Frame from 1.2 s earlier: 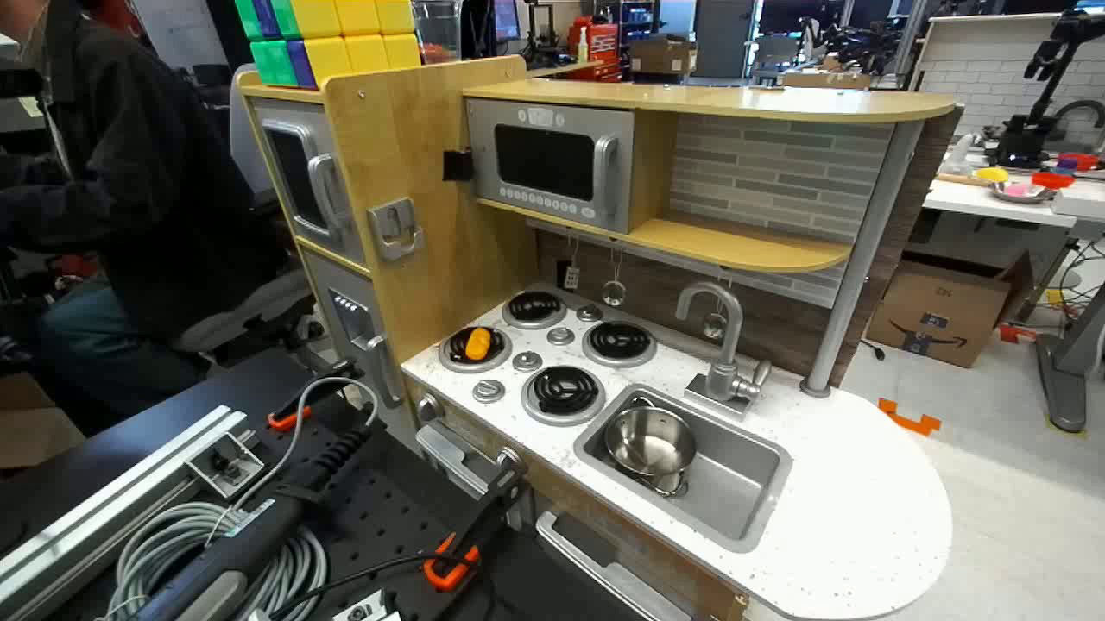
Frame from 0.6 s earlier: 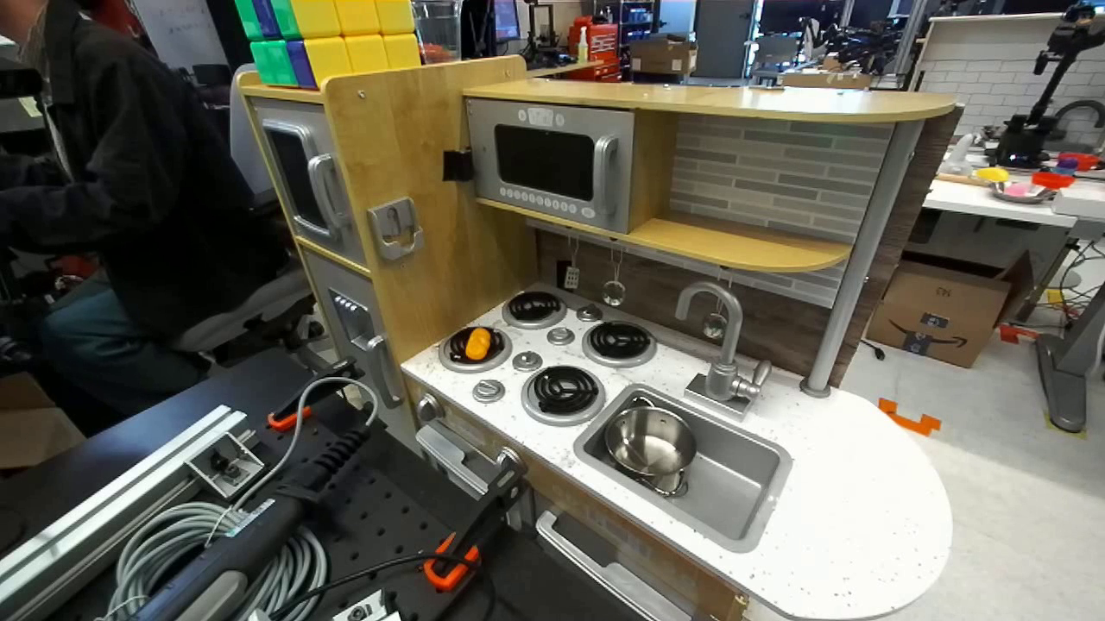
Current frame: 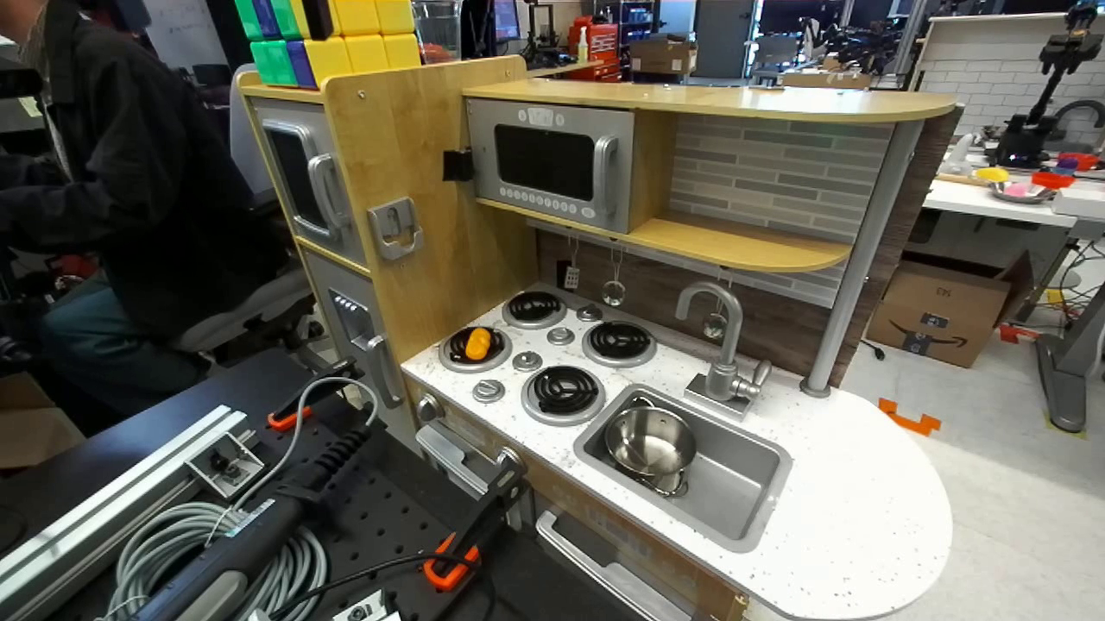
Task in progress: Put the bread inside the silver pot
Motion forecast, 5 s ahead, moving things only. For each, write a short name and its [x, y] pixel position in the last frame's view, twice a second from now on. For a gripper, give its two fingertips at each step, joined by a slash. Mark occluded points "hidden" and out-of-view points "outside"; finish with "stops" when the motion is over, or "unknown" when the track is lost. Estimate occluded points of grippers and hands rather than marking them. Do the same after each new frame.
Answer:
gripper: [319, 35]/[143, 28] outside [448, 52]/[367, 60] [485, 221]/[419, 220] [489, 229]/[418, 230] [454, 242]/[375, 241] [449, 249]/[371, 248] [460, 299]/[393, 306] [485, 321]/[429, 323] [500, 327]/[451, 322] [497, 336]/[451, 330]

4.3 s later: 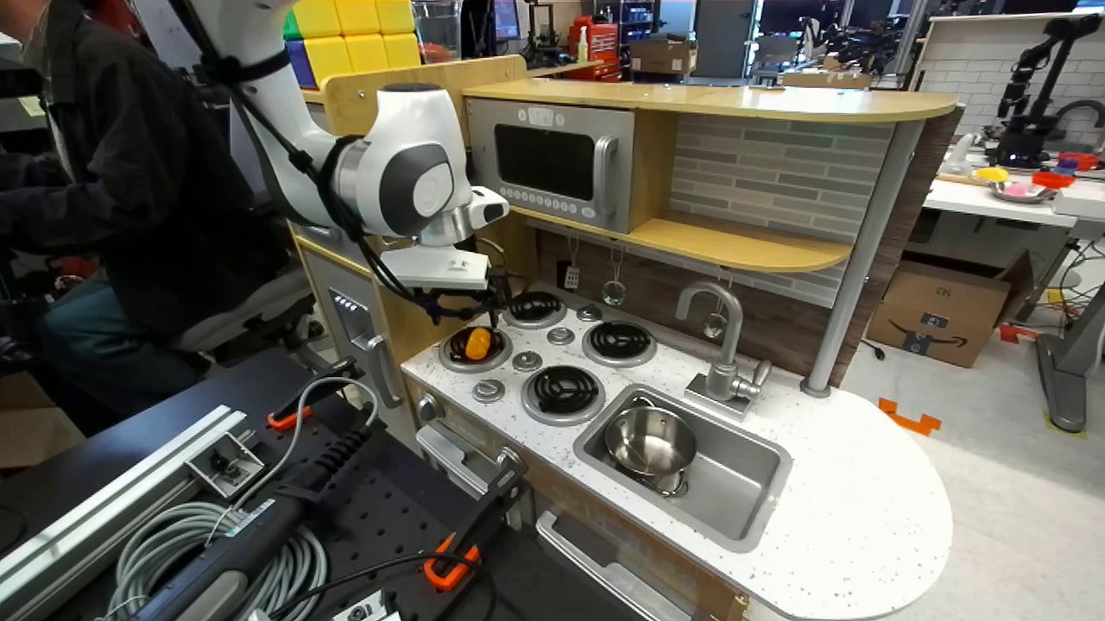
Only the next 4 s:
orange toy bread: [478, 343] [478, 343] [477, 343] [489, 349] [553, 377] [616, 406] [650, 434] [655, 458] [651, 461]
gripper: [494, 323]/[441, 321] [501, 332]/[453, 327] [492, 340]/[457, 336] [493, 338]/[473, 336] [540, 327]/[518, 321] [641, 402]/[618, 386] [679, 429]/[663, 407] [678, 453]/[664, 432] [673, 446]/[659, 427]

